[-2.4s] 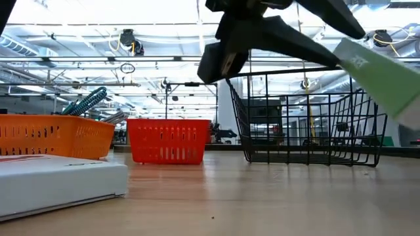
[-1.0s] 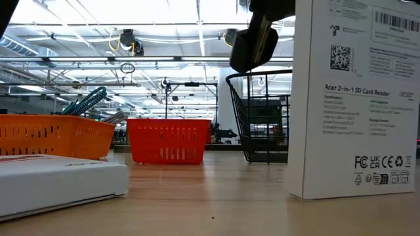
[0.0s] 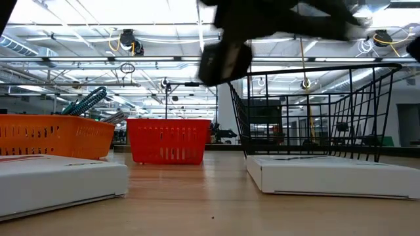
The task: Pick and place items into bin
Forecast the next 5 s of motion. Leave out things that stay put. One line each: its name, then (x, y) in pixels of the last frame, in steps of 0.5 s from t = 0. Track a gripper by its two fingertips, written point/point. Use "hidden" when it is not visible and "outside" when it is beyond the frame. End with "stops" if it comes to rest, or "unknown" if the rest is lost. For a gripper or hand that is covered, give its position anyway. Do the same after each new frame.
green and white Acer card reader box: (335, 174) (335, 174) (335, 174) (329, 154) (326, 141) (329, 138) (333, 127) (339, 126) (344, 125) (351, 127) (357, 127)
robot's left gripper: (351, 39)/(358, 29) (235, 140)/(238, 138) (227, 181)/(230, 180) (259, 180)/(263, 179) (274, 170)/(278, 168) (275, 169)/(280, 167) (312, 140)/(318, 137) (322, 135)/(328, 131) (335, 131)/(341, 126) (330, 132)/(336, 128) (329, 132)/(335, 128)
robot's right gripper: outside outside (373, 189)/(373, 189) (366, 174)/(366, 174) (353, 140)/(353, 140) (335, 127)/(335, 127) (308, 112)/(308, 112) (336, 102)/(330, 106) (351, 101)/(329, 113) (380, 87)/(352, 103) outside/(387, 97)

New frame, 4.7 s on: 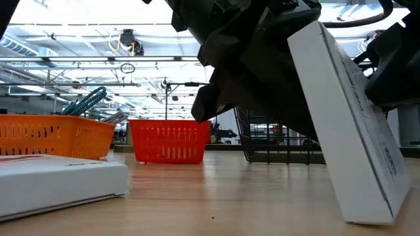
green and white Acer card reader box: (354, 128) (358, 126) (362, 125) (379, 118) (392, 113) (399, 111) (407, 109) (411, 102) (413, 92) (415, 82) (418, 63)
robot's left gripper: (329, 132)/(336, 128) (328, 132)/(334, 128) (331, 130)/(338, 126) (332, 130)/(338, 126) (338, 125)/(345, 120) (354, 113)/(361, 108) (359, 109)/(366, 103) (360, 108)/(367, 103) (359, 108)/(367, 103) (370, 99)/(377, 93) (379, 91)/(387, 85)
robot's right gripper: (389, 88)/(359, 104) outside/(409, 70) outside/(371, 14) (372, 71)/(344, 79) (379, 39)/(339, 53) (397, 30)/(348, 45) (388, 51)/(335, 63) (407, 55)/(343, 70) (391, 76)/(339, 85) (401, 82)/(346, 92) outside/(360, 93)

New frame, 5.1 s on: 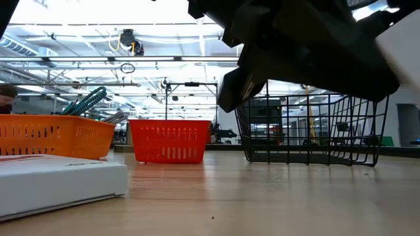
green and white Acer card reader box: (419, 59) hidden hidden hidden (379, 20) (338, 50) (297, 79) (289, 111) (291, 117) (307, 134) (307, 134)
robot's left gripper: (383, 87)/(391, 81) (395, 76)/(404, 68) (395, 76)/(404, 68) (405, 70)/(416, 61) (327, 35)/(333, 29) outside outside outside outside outside outside
robot's right gripper: outside/(366, 90) outside outside outside outside outside (290, 58)/(290, 57) (291, 100)/(291, 99) (291, 104)/(291, 104) (296, 109)/(295, 109) (288, 98)/(287, 96)

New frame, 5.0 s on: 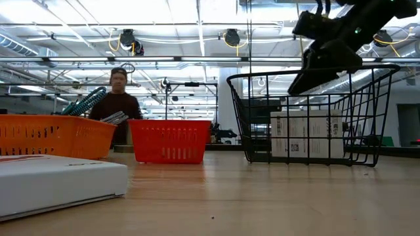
green and white Acer card reader box: (307, 134) (314, 155) stops
flat white product box: (39, 182) (39, 182) (39, 182) (39, 182) (39, 182) (39, 182) (56, 187) (125, 191) (166, 191) (172, 184) (159, 155)
robot's left gripper: outside outside (237, 30)/(246, 22) (130, 64)/(122, 32) outside outside outside (26, 171)/(4, 171) (106, 154)/(103, 148) (110, 206)/(108, 210) (113, 209)/(112, 213)
robot's right gripper: (288, 98)/(287, 96) (286, 44)/(285, 45) outside outside outside/(319, 5) (350, 5)/(307, 31) (332, 39)/(299, 55) (328, 185)/(302, 176) (310, 188)/(289, 184) (294, 166)/(276, 172) (276, 105)/(256, 124)

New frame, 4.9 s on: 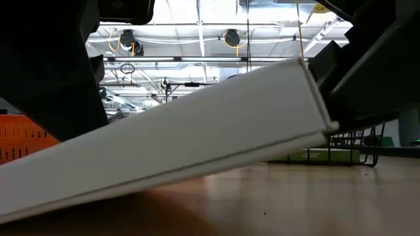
flat white product box: (163, 147) (145, 185) (146, 194) (152, 195) (168, 197) (184, 200) (194, 192) (204, 185) (211, 124) (210, 37) (212, 21)
robot's left gripper: (111, 210)/(109, 215) (108, 162)/(104, 155) (17, 159)/(0, 155) (30, 220)/(15, 227) (94, 201)/(86, 199) (123, 187)/(123, 183) (140, 171)/(140, 167) (147, 162)/(147, 157) (241, 44)/(258, 23) (260, 36)/(278, 16) (266, 19)/outside
robot's right gripper: (276, 106)/(257, 125) (265, 142)/(254, 149) (290, 184)/(279, 189) (279, 177)/(270, 184) (280, 155)/(268, 165) (281, 148)/(269, 156) (277, 149)/(267, 154) (268, 149)/(258, 153) (274, 105)/(264, 109) (236, 18)/(232, 26) (234, 0)/(234, 0)

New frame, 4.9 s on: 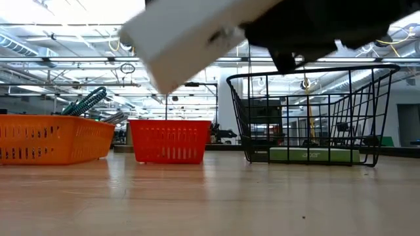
flat white product box: (207, 23) (231, 12) hidden (276, 2) (276, 48) (282, 105) (295, 152) stops
robot's left gripper: (265, 27)/(281, 7) (272, 10)/outside outside (280, 6)/outside (274, 58)/(282, 51) (276, 57)/(283, 49) (277, 37)/(283, 27) outside (200, 2)/outside outside (100, 26)/(99, 25)
robot's right gripper: (233, 22)/(233, 22) outside outside outside (264, 23)/(264, 23) (271, 69)/(271, 69) (272, 55)/(272, 55) outside outside (374, 18)/(374, 18) (369, 36)/(369, 36)

